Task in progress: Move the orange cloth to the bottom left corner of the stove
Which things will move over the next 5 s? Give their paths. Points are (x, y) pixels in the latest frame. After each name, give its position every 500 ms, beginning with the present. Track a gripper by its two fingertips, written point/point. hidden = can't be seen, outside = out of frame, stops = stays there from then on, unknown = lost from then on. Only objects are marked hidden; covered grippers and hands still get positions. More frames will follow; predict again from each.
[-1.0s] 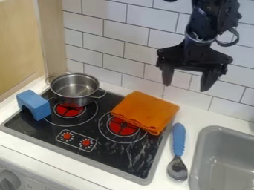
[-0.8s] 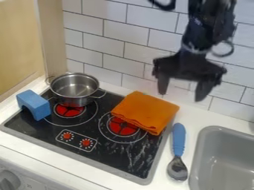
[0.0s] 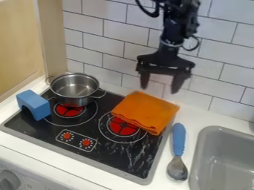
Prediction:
orange folded cloth: (146, 112) (146, 112) (146, 113) (143, 118) (141, 123) (137, 133) (129, 148) (124, 160) (124, 165) (130, 164) (136, 162)
black robot gripper: (144, 89)/(173, 94) (140, 102)/(168, 107) (139, 109)/(167, 112) (136, 115)/(164, 117) (133, 120)/(163, 121) (129, 129)/(160, 130) (120, 144)/(153, 144) (114, 155)/(149, 155) (113, 161)/(150, 160) (114, 147)/(152, 147) (114, 134)/(155, 133)

